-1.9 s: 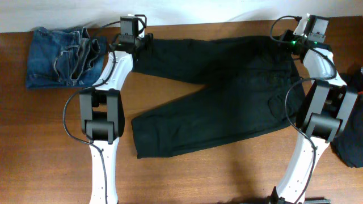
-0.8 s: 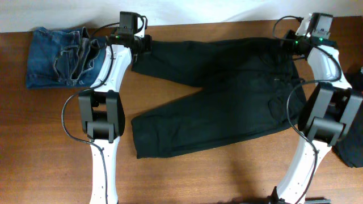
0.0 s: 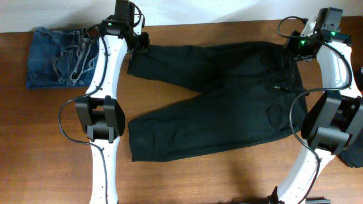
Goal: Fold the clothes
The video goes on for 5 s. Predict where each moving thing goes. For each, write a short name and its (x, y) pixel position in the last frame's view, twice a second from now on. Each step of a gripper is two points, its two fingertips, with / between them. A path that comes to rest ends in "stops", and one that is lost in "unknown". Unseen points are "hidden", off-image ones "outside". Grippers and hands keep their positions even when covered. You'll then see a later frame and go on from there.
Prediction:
robot's left gripper: (142, 47)/(143, 47) (125, 40)/(150, 40) (119, 53)/(144, 55) (129, 80)/(157, 80) (109, 115)/(142, 111) (133, 165)/(157, 155) (130, 168)/(153, 156) (129, 163)/(152, 153) (134, 156)/(151, 148) (136, 155)/(149, 150) (141, 154)/(144, 152)
robot's right gripper: (286, 47)/(287, 47) (287, 41)/(310, 51) (308, 55)/(335, 67) (315, 97)/(344, 115) (310, 107)/(334, 128) (305, 109)/(324, 130) (299, 111)/(317, 131) (298, 111)/(316, 131) (295, 115)/(313, 135) (296, 116)/(311, 133) (303, 125)/(303, 126)

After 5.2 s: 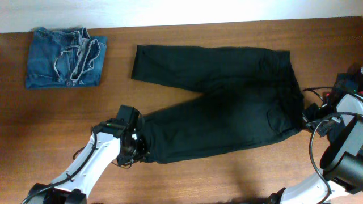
black pants: (227, 102) (228, 107) (229, 109) (221, 96) (225, 98) (228, 101) stops
robot's left gripper: (141, 158)/(143, 157) (139, 159)/(141, 158) (135, 155)/(138, 154) (130, 105)/(132, 104) (128, 127)/(138, 124) (122, 147)/(149, 137) (137, 150)/(160, 136) (140, 148)/(158, 135) (143, 146)/(156, 136) (140, 145)/(152, 135) (146, 143)/(147, 141)
robot's right gripper: (302, 128)/(302, 128) (307, 128)/(307, 129) (311, 131)/(311, 132) (315, 125)/(315, 125) stops

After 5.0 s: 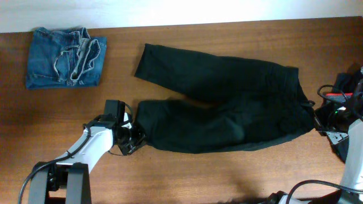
black pants: (228, 101) (226, 102) (218, 96) (216, 93) (215, 93) (216, 89) (216, 82) (217, 78) stops
robot's left gripper: (146, 143)/(147, 141) (144, 143)/(144, 143) (131, 122)/(132, 122) (140, 115)/(141, 114) (135, 101)/(137, 99) (137, 116)/(140, 112) (137, 124)/(141, 121) (133, 128)/(145, 119) (142, 135)/(156, 127) (144, 142)/(158, 129) (157, 140)/(166, 129)
robot's right gripper: (315, 124)/(315, 125) (315, 125)/(315, 126) (313, 117)/(313, 117) (313, 116)/(313, 116) (305, 96)/(305, 96) (294, 66)/(294, 67) (295, 49)/(295, 49) (289, 55)/(289, 68) (287, 44)/(298, 65) (293, 48)/(306, 70) (316, 57)/(327, 81)

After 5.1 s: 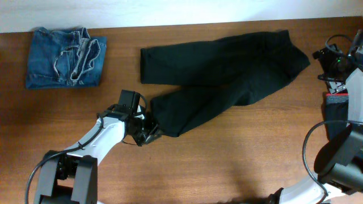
black pants: (220, 78) (219, 77) (215, 71) (211, 69) (209, 69) (208, 69) stops
robot's left gripper: (159, 136)/(164, 130) (165, 130)/(166, 129) (138, 93)/(139, 92) (136, 95)/(137, 93) (131, 92)/(131, 90) (122, 103)/(136, 82) (67, 134)/(77, 108) (61, 150)/(68, 122) stops
robot's right gripper: (318, 57)/(328, 82) (313, 67)/(325, 92) (309, 75)/(322, 100) (287, 71)/(303, 93) (201, 75)/(226, 69) (185, 94)/(199, 72) (162, 104)/(171, 78) (141, 121)/(144, 96) (131, 120)/(134, 94) (139, 114)/(143, 90) (141, 97)/(142, 95)

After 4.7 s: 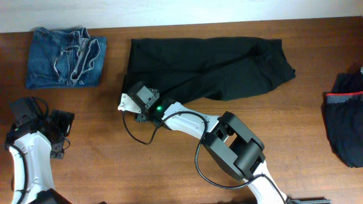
black pants: (206, 70) (206, 70) (213, 65) (214, 62) (214, 62) (214, 63) (214, 63) (214, 63) (214, 68) (213, 75) (217, 76)
robot's right gripper: (139, 111)/(142, 93) (139, 92)/(140, 91) (143, 59)/(144, 59) (167, 31)/(171, 29) (162, 53)/(181, 45) (227, 19)/(256, 18) (270, 43)/(297, 43) (258, 60)/(278, 56) (268, 75)/(268, 75) (267, 100)/(268, 100) (283, 78)/(283, 78)

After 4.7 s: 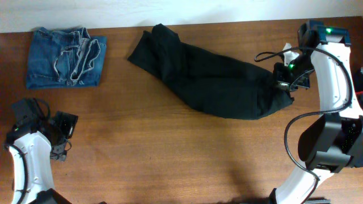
black pants: (213, 78) (220, 75) (227, 72) stops
robot's left gripper: (65, 152)/(73, 124) (65, 152)/(73, 124) (65, 153)/(74, 125) (70, 145)/(82, 120) (81, 132)/(102, 112) (79, 134)/(99, 115) (81, 139)/(102, 120) (81, 139)/(102, 121) (86, 136)/(106, 118) (151, 88)/(167, 84) (173, 79)/(186, 75)
robot's right gripper: (274, 91)/(275, 91) (288, 76)/(289, 76) (298, 80)/(317, 91) (299, 77)/(324, 91) (210, 53)/(233, 40) (173, 74)/(189, 57) (174, 60)/(174, 60) (180, 54)/(181, 53) (201, 49)/(218, 42) (263, 58)/(283, 69) (258, 68)/(279, 78)

